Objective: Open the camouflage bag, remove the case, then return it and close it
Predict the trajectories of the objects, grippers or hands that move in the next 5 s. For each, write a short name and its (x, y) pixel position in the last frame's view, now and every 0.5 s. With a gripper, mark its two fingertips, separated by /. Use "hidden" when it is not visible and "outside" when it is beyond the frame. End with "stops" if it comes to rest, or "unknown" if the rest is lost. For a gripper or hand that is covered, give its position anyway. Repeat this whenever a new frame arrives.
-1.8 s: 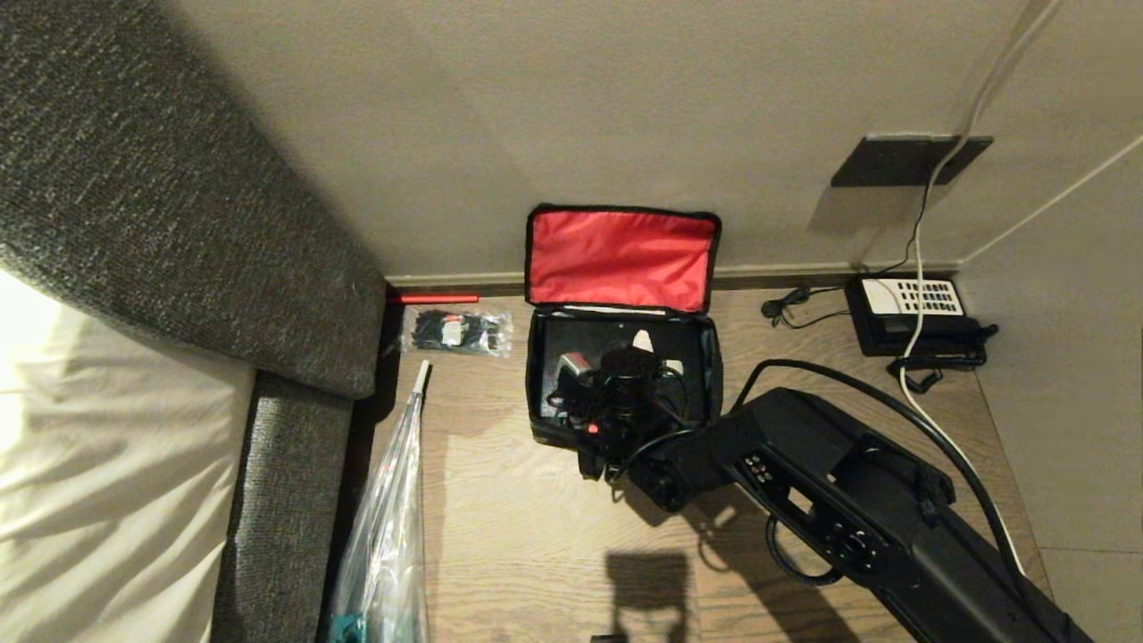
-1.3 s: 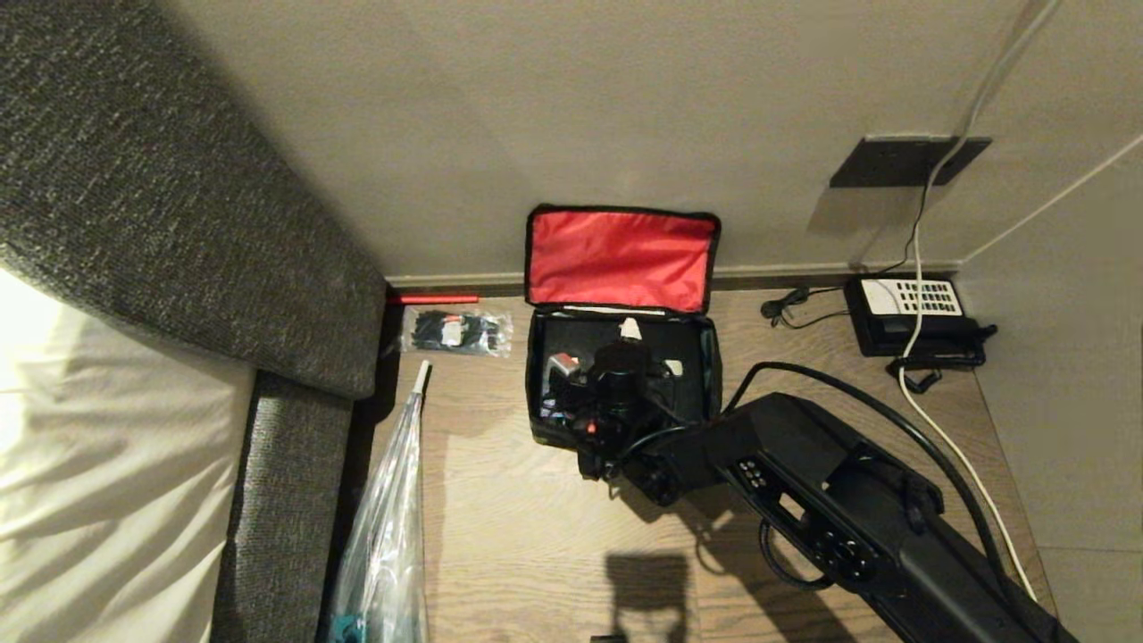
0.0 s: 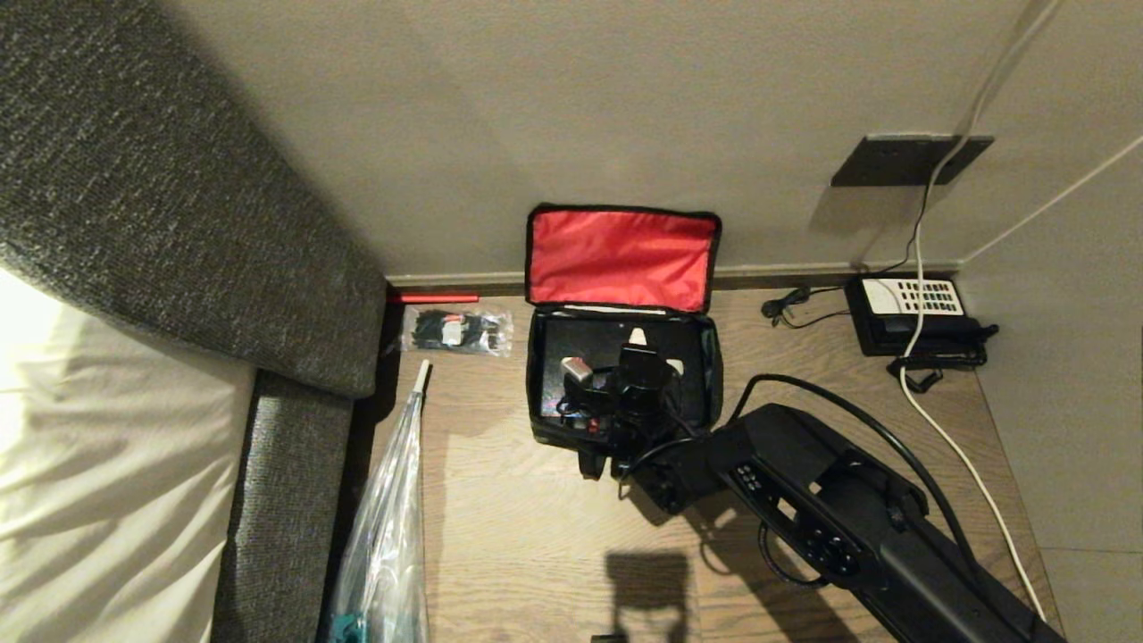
camouflage bag with red-lined lid: (623, 334) (625, 334) (631, 334) (640, 333) (647, 329) stops
black case with handle: (623, 375) (625, 375) (630, 375) (638, 370) (645, 354) (659, 338) (687, 324) (737, 314) (811, 313) (897, 313) (896, 341)
robot's right gripper: (636, 352)/(639, 334) (631, 346)/(632, 342) (638, 341)/(638, 337) (639, 329)/(640, 325) (648, 300)/(650, 294) (663, 275)/(665, 269) (696, 247)/(699, 241) (765, 235)/(768, 228) (861, 231)/(866, 225) (948, 241)/(954, 234) (955, 277)/(960, 271)

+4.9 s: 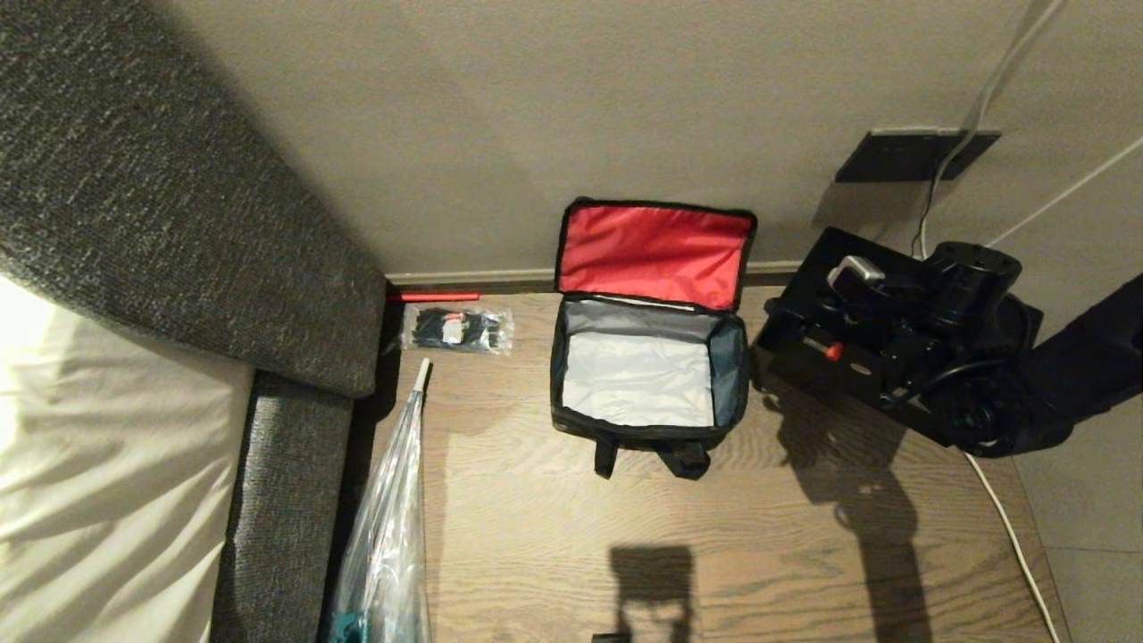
black case with handle: (898, 338) (880, 363) (861, 388) (854, 404) stops
robot's right gripper: (954, 272)/(959, 266) (937, 319)/(941, 314) (905, 349)/(909, 344) (879, 407)/(896, 379) (857, 437)/(887, 389) (955, 393)/(956, 391) (1067, 420)/(1069, 418) (1098, 466)/(1100, 464) (1127, 484)/(1129, 482) (1095, 498)/(1097, 496) outside

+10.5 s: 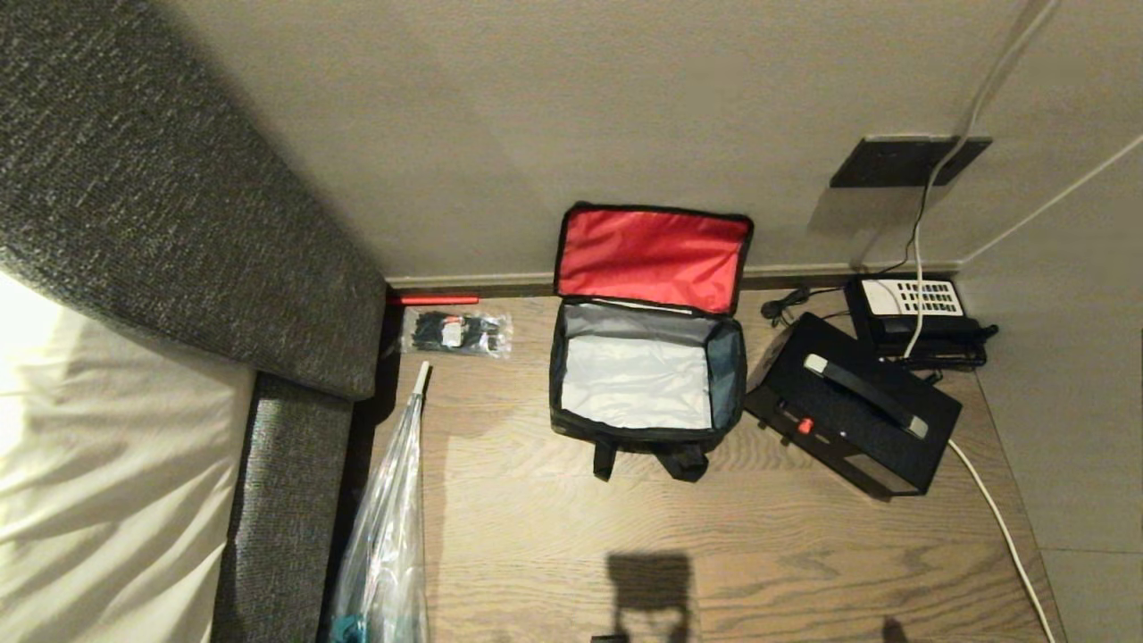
robot's right gripper: outside outside (1047, 392)/(1049, 393) (875, 336)/(897, 339) (876, 381)/(928, 351) (903, 392)/(955, 342) (884, 401)/(937, 354) (873, 397)/(921, 349) (868, 401)/(910, 352) stops

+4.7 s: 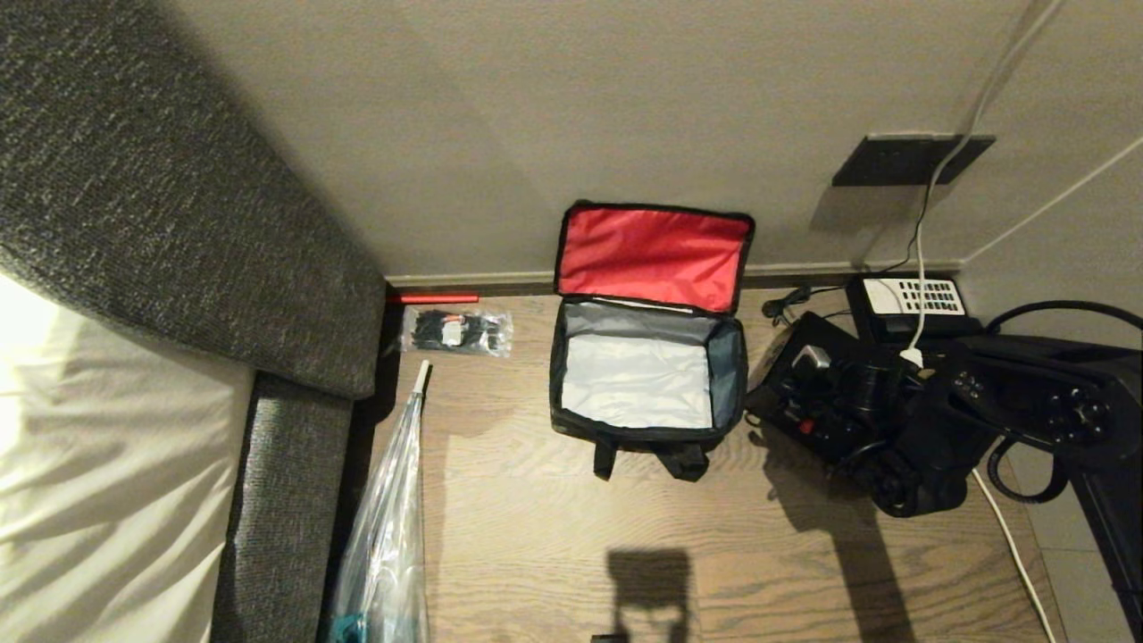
black case with handle: (854, 404) (854, 404) (854, 404) (857, 399) (865, 389) (876, 378) (899, 342) (894, 302) (831, 293) (756, 300) (693, 311)
robot's right gripper: (867, 401)/(909, 351) (860, 402)/(900, 352) (872, 388)/(912, 340) (898, 366)/(940, 320) (909, 358)/(929, 336) (931, 337)/(938, 330) (966, 291)/(974, 283) (948, 222)/(956, 213) (866, 200)/(873, 191) (780, 195)/(786, 186) (705, 228)/(710, 220)

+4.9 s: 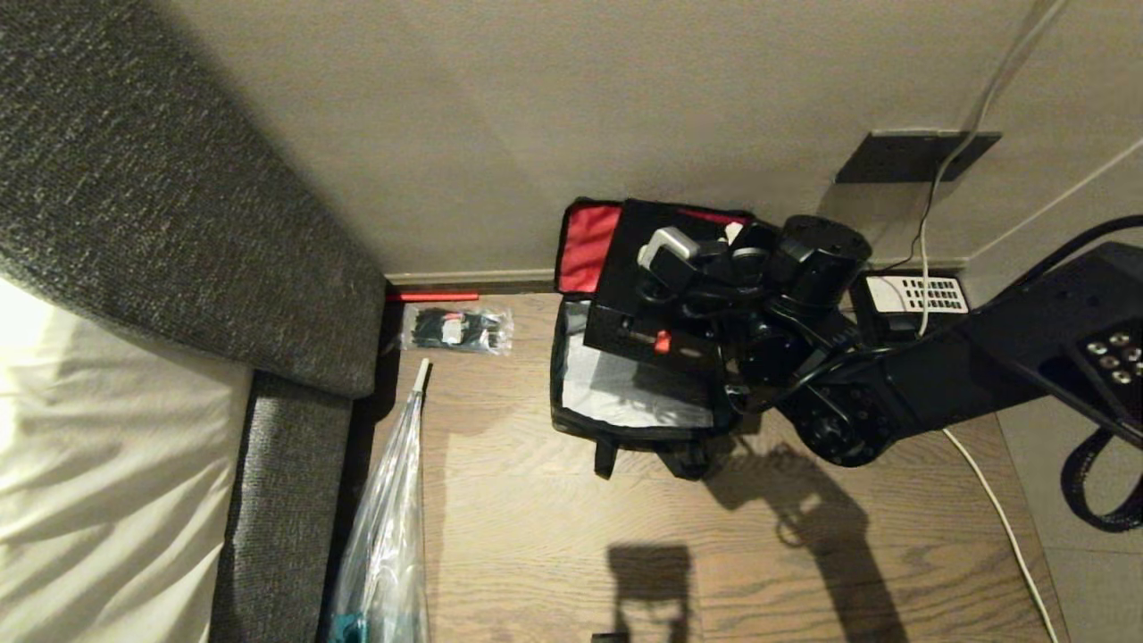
black case with handle: (704, 305) (669, 324) (664, 334) (681, 341) (682, 346) (678, 352) (664, 356) (663, 361) (679, 354) stops
robot's right gripper: (721, 221)/(727, 213) (669, 252)/(674, 244) (665, 264)/(669, 256) (681, 273)/(685, 266) (678, 285)/(682, 278) (669, 287)/(673, 280) (659, 296)/(663, 288) (660, 302)/(664, 295) (676, 296)/(680, 289) (678, 297)/(681, 290) (680, 305)/(683, 299)

